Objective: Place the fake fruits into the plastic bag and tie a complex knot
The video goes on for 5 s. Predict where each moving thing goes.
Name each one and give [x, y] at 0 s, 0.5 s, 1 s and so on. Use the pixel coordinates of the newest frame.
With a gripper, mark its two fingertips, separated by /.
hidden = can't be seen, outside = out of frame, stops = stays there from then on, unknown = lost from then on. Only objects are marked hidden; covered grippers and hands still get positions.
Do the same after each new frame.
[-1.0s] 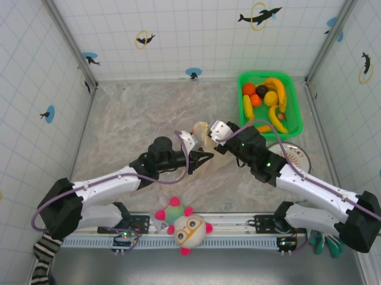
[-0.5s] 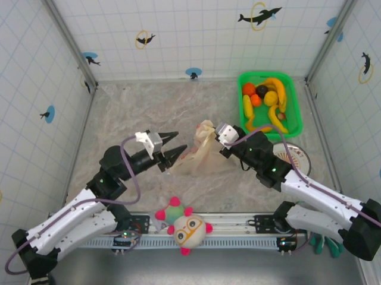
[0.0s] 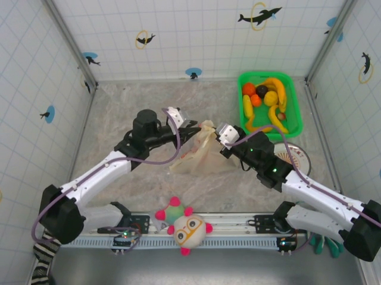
robot's left gripper: [197, 123]/[200, 129] [207, 137]/[211, 146] [208, 134]/[210, 140] [205, 130]/[208, 137] [211, 130]/[212, 136] [212, 133]/[212, 133] stops
robot's right gripper: [212, 129]/[213, 129] [216, 131]/[216, 130] [216, 131]/[217, 131] [216, 133]/[216, 132] [216, 133]/[216, 133] [215, 135]/[217, 132] [235, 135]/[250, 122] [239, 140]/[247, 135] [238, 143]/[243, 140] [235, 147]/[239, 144] [233, 147]/[234, 146]

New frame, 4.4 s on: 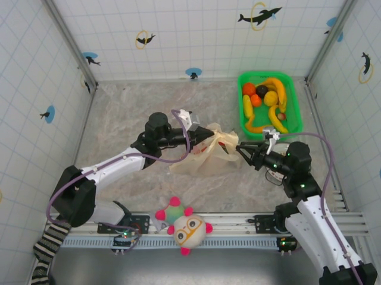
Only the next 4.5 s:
robot's left gripper: [214, 133]/[214, 134] [214, 133]/[214, 133] [211, 130]/[211, 131] [200, 128]/[200, 129] [187, 131]/[187, 131] [171, 136]/[171, 136] [159, 127]/[167, 128] [118, 113]/[140, 109] [103, 140]/[123, 132] [113, 135]/[133, 132]
robot's right gripper: [236, 147]/[241, 144] [232, 148]/[234, 146] [239, 144]/[239, 144] [249, 141]/[249, 141] [253, 142]/[254, 142] [255, 147]/[255, 147] [252, 142]/[264, 143] [286, 122]/[309, 130] [285, 140]/[306, 150] [271, 133]/[293, 138]

